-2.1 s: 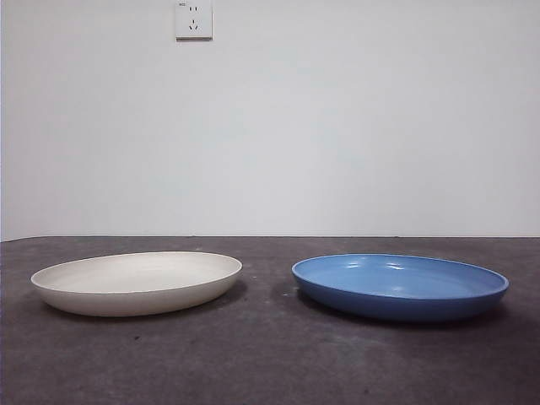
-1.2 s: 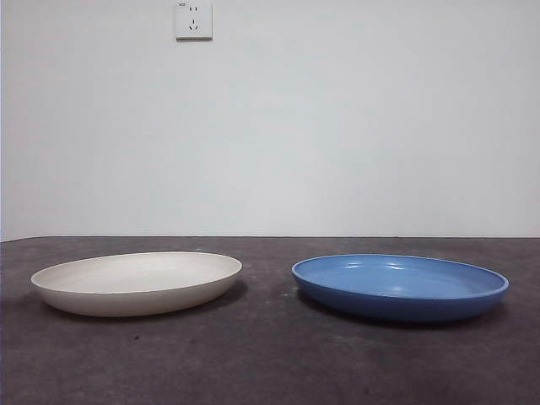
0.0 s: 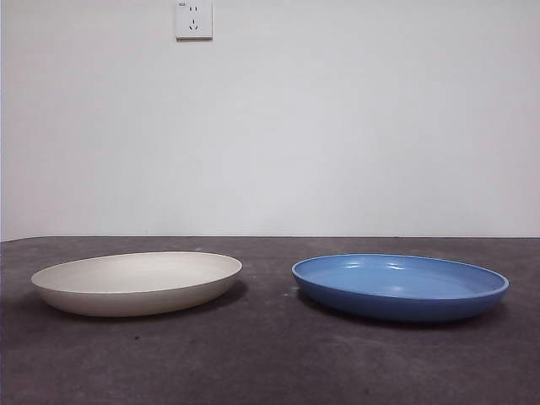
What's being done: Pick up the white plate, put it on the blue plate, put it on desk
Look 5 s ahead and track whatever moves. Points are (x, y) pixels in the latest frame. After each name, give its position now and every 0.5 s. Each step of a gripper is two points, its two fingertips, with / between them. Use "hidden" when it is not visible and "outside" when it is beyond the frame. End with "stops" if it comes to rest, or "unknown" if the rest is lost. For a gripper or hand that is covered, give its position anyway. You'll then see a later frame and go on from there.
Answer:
white plate: (137, 283) (137, 283) (137, 283) (137, 283) (137, 283) (137, 283) (137, 284) (141, 285) (148, 282) (163, 235) (230, 167)
left gripper: outside outside (0, 80)/(50, 45) (12, 153)/(81, 121) (28, 220)/(96, 195) (30, 261)/(99, 240) (43, 277)/(105, 264) (59, 274)/(83, 275) (66, 270)/(74, 273) (82, 224)/(89, 226) (146, 167)/(153, 168)

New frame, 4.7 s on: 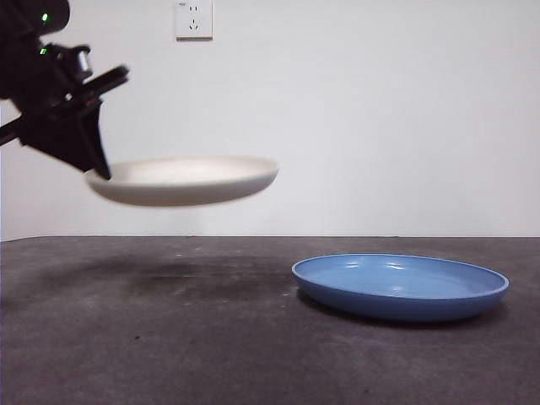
white plate: (182, 181) (272, 157) (338, 210) (377, 247) (399, 271) stops
left gripper: (101, 177)/(109, 179) (184, 159)/(191, 160) (244, 205)/(251, 206) (278, 238)/(285, 238) (293, 259)/(313, 254) (285, 250)/(328, 237) (286, 214)/(331, 200) outside outside (100, 22)/(127, 0) (102, 12)/(127, 0)

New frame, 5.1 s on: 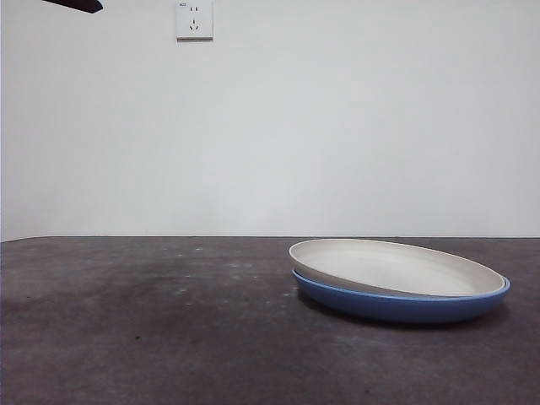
white plate: (397, 274) (397, 274) (397, 274) (397, 274) (397, 274) (397, 274) (397, 277) (387, 221) (343, 185) (282, 212) (262, 257)
blue plate: (401, 289) (401, 289) (401, 289) (401, 289) (401, 289) (401, 289) (402, 292) (391, 234) (347, 199) (285, 227) (265, 273)
right gripper: outside (501, 105)/(538, 130) (456, 212)/(530, 236) (456, 255)/(509, 271) (467, 273)/(501, 279) (481, 281)/(493, 283) (482, 281)/(492, 283) (470, 217)/(480, 219) (428, 185)/(436, 186) (367, 209)/(375, 210) (348, 256)/(355, 257)

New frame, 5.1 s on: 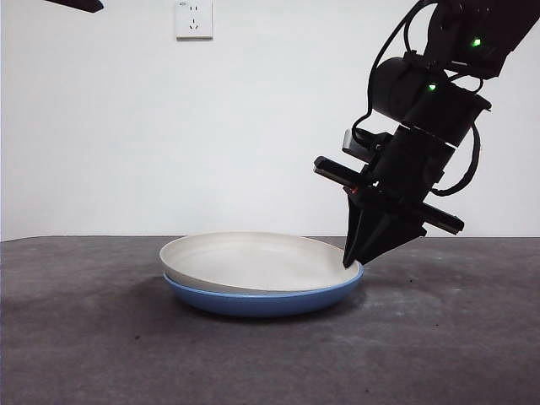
right gripper: (346, 267)/(354, 268) (334, 261)/(366, 273) (336, 175)/(375, 193) (377, 51)/(416, 78) (459, 7)/(492, 20) (483, 0)/(512, 28) (483, 0)/(510, 29) (482, 0)/(504, 13) (481, 0)/(501, 1) stops

